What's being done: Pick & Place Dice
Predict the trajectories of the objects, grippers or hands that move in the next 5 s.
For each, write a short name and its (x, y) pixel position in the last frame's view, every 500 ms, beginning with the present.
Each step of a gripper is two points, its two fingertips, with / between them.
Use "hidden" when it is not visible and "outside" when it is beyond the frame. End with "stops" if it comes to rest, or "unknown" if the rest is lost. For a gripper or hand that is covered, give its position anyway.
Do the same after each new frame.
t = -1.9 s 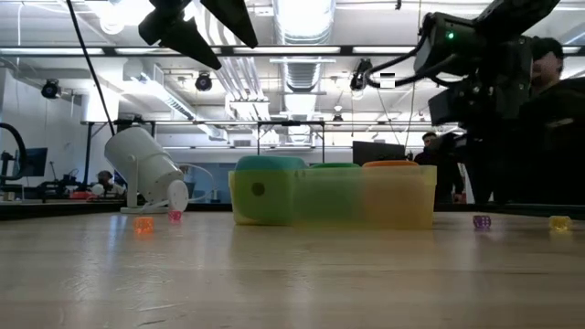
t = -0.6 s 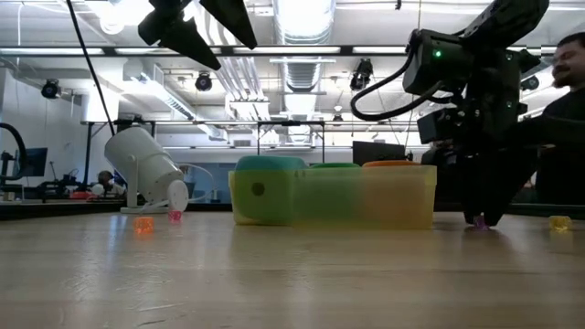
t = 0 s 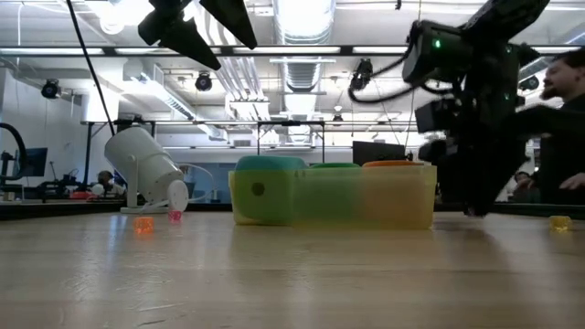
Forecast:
purple die: (473, 211) (424, 131) hidden hidden hidden hidden hidden hidden hidden hidden hidden
robot's right gripper: (477, 214)/(473, 214) (429, 132)/(426, 133) (406, 161)/(402, 162) (402, 169)/(396, 169) (406, 168)/(391, 169) (409, 170)/(389, 170) (404, 170)/(392, 170) (403, 169)/(391, 169) (450, 140)/(437, 143) (509, 115)/(494, 119) (554, 149)/(538, 154)

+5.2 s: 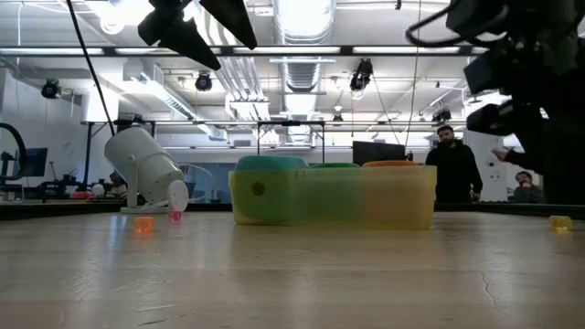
robot's right gripper: (562, 169)/(546, 173) (566, 185)/(559, 187) (572, 201)/(564, 202) (577, 197)/(550, 200) (560, 186)/(537, 188) (561, 193)/(541, 194) (563, 211)/(546, 210) (566, 215)/(551, 214) (569, 222)/(554, 221) (558, 229)/(546, 227) (556, 229)/(550, 228)

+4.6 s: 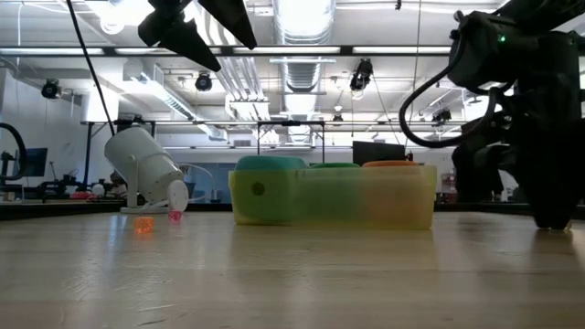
robot's right gripper: (556, 229)/(548, 228) (556, 229)/(550, 228) (554, 228)/(533, 226) outside/(582, 203) outside outside outside outside outside outside (583, 189)/(579, 189)

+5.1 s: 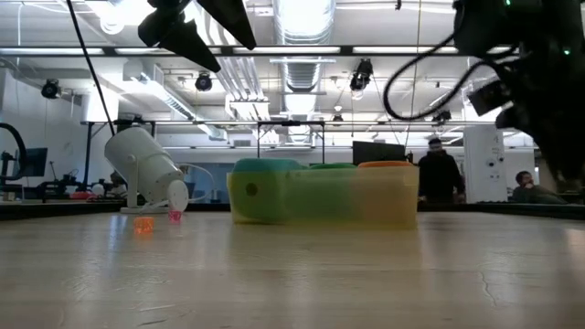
robot's right gripper: (570, 179)/(565, 179) (457, 125)/(455, 125) (392, 128)/(391, 129) (374, 166)/(372, 166) (369, 164)/(368, 163) (371, 171)/(366, 170) (371, 163)/(368, 163) (367, 161)/(364, 161) (369, 123)/(365, 127) (374, 147)/(370, 149) (373, 143)/(369, 145)

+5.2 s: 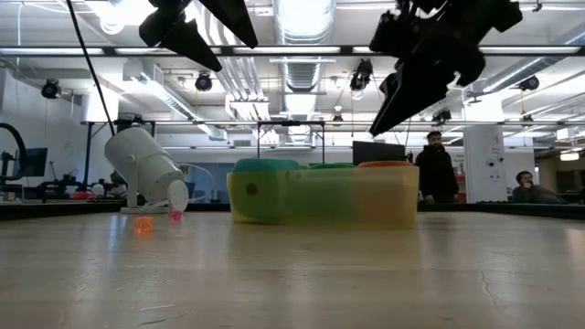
robot's right gripper: (379, 131)/(373, 134) (450, 99)/(436, 109) (535, 97)/(515, 114) outside/(555, 99) outside/(566, 96) outside/(565, 96) outside/(571, 103) (565, 93)/(552, 108) (575, 142)/(568, 151) outside outside

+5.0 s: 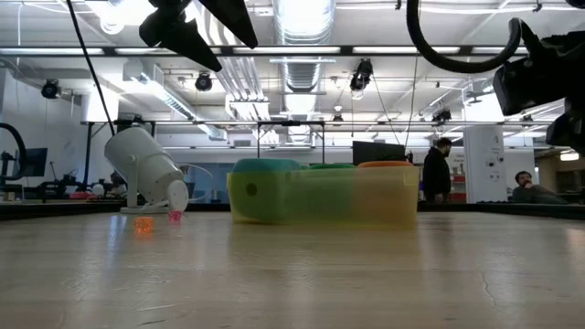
robot's right gripper: outside outside outside outside (543, 179)/(539, 178) (442, 113)/(440, 112) (385, 133)/(384, 131) (373, 157)/(371, 155) stops

